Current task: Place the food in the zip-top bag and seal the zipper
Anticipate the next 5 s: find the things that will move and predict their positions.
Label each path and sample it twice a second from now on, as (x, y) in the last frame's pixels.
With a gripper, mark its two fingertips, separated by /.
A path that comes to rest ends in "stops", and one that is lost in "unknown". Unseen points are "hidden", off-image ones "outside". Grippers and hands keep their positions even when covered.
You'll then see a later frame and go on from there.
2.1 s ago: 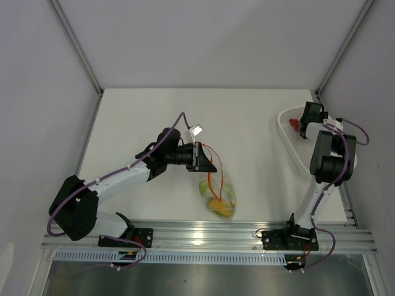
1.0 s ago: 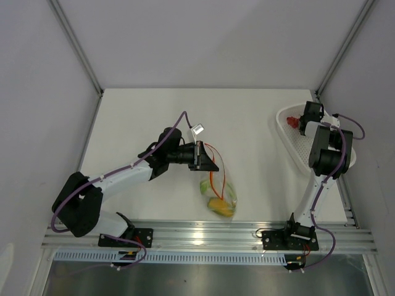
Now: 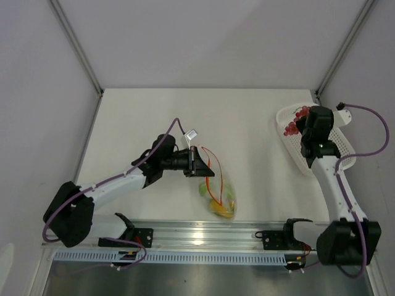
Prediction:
red grape bunch: (296, 121) (259, 151) (225, 175) (210, 176) (212, 177) (221, 180) (225, 183) (226, 186) (226, 188) stops
robot's left gripper: (214, 174)/(214, 174) (216, 179)/(216, 179) (218, 179)/(218, 179) (219, 180)/(219, 180) (218, 179)/(218, 179) (217, 179)/(217, 179) (216, 180)/(216, 180) (214, 181)/(214, 181) (213, 182)/(213, 182) (214, 182)/(214, 182) (214, 175)/(214, 175)
robot's right gripper: (304, 118)/(305, 119) (264, 143)/(265, 143) (222, 174)/(223, 174) (213, 170)/(214, 169) (214, 171)/(216, 171) (225, 175)/(226, 175) (221, 181)/(237, 173) (225, 168)/(242, 161) (229, 161)/(244, 156) (224, 165)/(232, 162) (230, 168)/(230, 168)

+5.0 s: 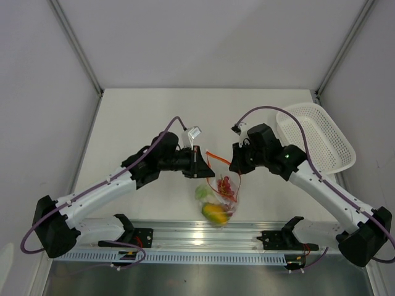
clear zip-top bag with orange zipper: (219, 189) (224, 178) (223, 191) (221, 189) (221, 189) (222, 191) (222, 191) (225, 194) (249, 212) (257, 223) (258, 223)
red grape bunch: (226, 190) (230, 187) (227, 202) (226, 200) (226, 199) (226, 198) (225, 201) (227, 204) (240, 215) (245, 221) (246, 221)
yellow-green mango: (215, 213) (213, 192) (212, 208) (212, 207) (211, 208) (211, 209) (209, 209) (210, 210) (220, 214) (224, 218) (224, 218)
pale green cabbage: (206, 192) (226, 175) (224, 190) (221, 188) hidden hidden hidden hidden (235, 199) (241, 203) (242, 204)
robot's left gripper: (214, 174)/(214, 174) (223, 164)/(223, 164) (220, 176)/(226, 182) (219, 175)/(228, 188) (222, 179)/(233, 195) (225, 183)/(228, 186) (224, 187)/(224, 187) (219, 180)/(231, 194) (222, 170)/(238, 186) (232, 192)/(241, 203) (246, 233)/(247, 235)
robot's right gripper: (230, 168)/(230, 168) (237, 173)/(237, 173) (232, 177)/(232, 177) (231, 172)/(231, 172) (229, 168)/(230, 170) (230, 169)/(233, 172) (262, 160)/(273, 165) (241, 162)/(256, 166) (258, 159)/(269, 166) (260, 165)/(273, 172) (270, 160)/(282, 169)

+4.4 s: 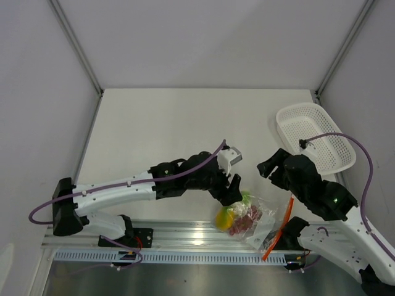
clear zip-top bag with orange zipper: (257, 223) (258, 223) (258, 223) (247, 207) (237, 193) (235, 191) (236, 193) (237, 195) (238, 198) (239, 200) (242, 201)
red grape bunch: (245, 221) (246, 221) (245, 221) (244, 214) (237, 202) (235, 200) (237, 200) (241, 201) (245, 202) (246, 203) (248, 204)
yellow-green mango: (224, 218) (224, 218) (224, 218) (219, 212) (213, 203) (211, 201) (213, 202) (218, 205) (223, 208) (225, 209) (227, 210)
pale green cabbage: (241, 203) (242, 204) (242, 203) (236, 192) (228, 181) (226, 179) (228, 181) (231, 183) (235, 185) hidden hidden
robot's left gripper: (230, 185)/(242, 198) (244, 231)/(246, 232) (244, 220)/(245, 221) (233, 209)/(234, 210) (221, 192)/(222, 193) (222, 193)/(222, 193) (220, 194)/(220, 194) (211, 178)/(218, 189) (233, 176)/(241, 201) (247, 176)/(261, 199) (250, 178)/(268, 197)
robot's right gripper: (259, 165)/(272, 172) (269, 160)/(281, 169) (271, 163)/(283, 172) (263, 167)/(276, 175) (261, 166)/(275, 174) (264, 165)/(275, 173) (261, 172)/(261, 173) (262, 167)/(262, 167) (253, 167)/(253, 167) (256, 167)/(257, 167) (261, 167)/(262, 167)

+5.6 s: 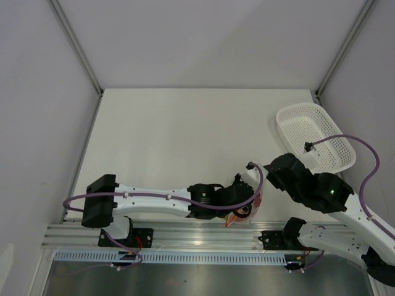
clear zip-top bag with orange zipper: (243, 202) (231, 201) (220, 213) (214, 218) (210, 216) (208, 214) (207, 213) (207, 212) (209, 208) (211, 205) (215, 207)
red grape bunch: (252, 205) (233, 212) (215, 225) (205, 228) (203, 226) (199, 223) (198, 219) (197, 221) (199, 216) (202, 212) (209, 215)
yellow-green mango: (231, 211) (219, 213) (208, 218) (200, 220) (199, 217) (198, 213) (198, 209) (198, 210) (200, 206) (202, 203) (208, 205)
pale green cabbage: hidden (239, 197) (238, 215) (230, 221) (228, 221) (226, 221) (226, 220) (226, 222) (227, 218) (229, 215) (236, 216)
robot's left gripper: (251, 190)/(254, 192) (238, 193)/(238, 193) (227, 203)/(227, 203) (221, 208)/(221, 208) (218, 203)/(218, 203) (215, 201)/(215, 201) (212, 199)/(212, 199) (215, 196)/(215, 196) (219, 194)/(219, 194) stops
robot's right gripper: (265, 168)/(265, 168) (258, 161)/(274, 169) (250, 180)/(263, 176) (247, 189)/(257, 180) (244, 203)/(250, 191) (242, 204)/(244, 193) (246, 207)/(246, 198) (243, 211)/(242, 197) (243, 212)/(242, 197) (241, 212)/(240, 197) (229, 199)/(229, 199)

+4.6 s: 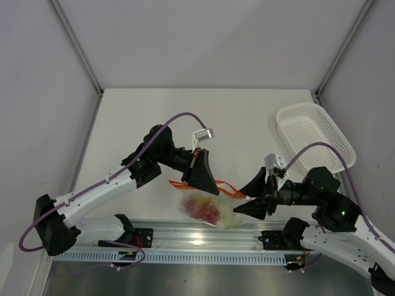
clear zip-top bag with orange zipper: (211, 204) (217, 208) (214, 210) (212, 210) (211, 210) (207, 210) (200, 209) (200, 211) (196, 210) stops
red grape bunch: (202, 211) (212, 217) (208, 220) (205, 219) (204, 219) (200, 219) (192, 218) (194, 221) (196, 222) (194, 219) (196, 218)
yellow-green mango: (203, 202) (210, 207) (209, 210) hidden hidden (199, 212) (191, 211) stops
pale green cabbage: (230, 214) (239, 217) (234, 220) (232, 220) (229, 220) (225, 218) (217, 216) (217, 216) (215, 203) (216, 210) (217, 209)
robot's left gripper: (220, 192)/(220, 192) (218, 194)/(218, 194) (212, 194)/(211, 210) (222, 193)/(224, 215) (221, 202)/(222, 208) (214, 202)/(214, 202) (209, 203)/(209, 203) (210, 204)/(210, 204) (208, 195)/(208, 202) (221, 191)/(221, 203) (223, 186)/(225, 197)
robot's right gripper: (232, 208)/(232, 196) (231, 198)/(231, 197) (218, 201)/(218, 201) (217, 202)/(217, 201) (221, 201)/(221, 201) (222, 201)/(227, 195) (226, 198)/(229, 193) (221, 197)/(221, 197) (219, 199)/(219, 199) (218, 196)/(218, 196) (217, 195)/(217, 195)

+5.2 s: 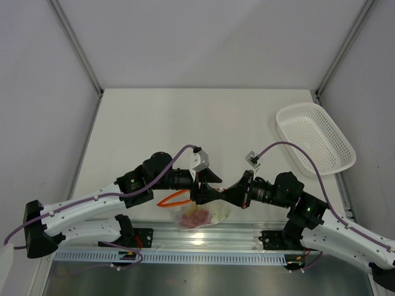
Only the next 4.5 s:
clear zip-top bag with orange zipper: (197, 208) (197, 209) (197, 210) (196, 213) (193, 215) (192, 215) (192, 215) (191, 215) (192, 212) (193, 210)
yellow-green mango: (193, 210) (193, 210) (193, 211) (190, 212) (186, 214) (185, 215) (185, 215) (185, 215) (187, 212) (188, 211)
robot's left gripper: (222, 182)/(225, 196) (224, 188)/(224, 190) (223, 190)/(223, 190) (219, 193)/(219, 193) (217, 196)/(217, 196) (217, 198)/(217, 199) (217, 199)/(217, 199) (217, 199)/(217, 199) (217, 192)/(217, 192) (211, 193)/(211, 193)
robot's right gripper: (217, 195)/(217, 195) (218, 195)/(218, 195) (222, 192)/(222, 192) (222, 191)/(222, 191) (220, 196)/(221, 195) (221, 199)/(222, 196) (220, 203)/(220, 201) (217, 202)/(217, 202) (218, 191)/(218, 191) (221, 185)/(221, 185)

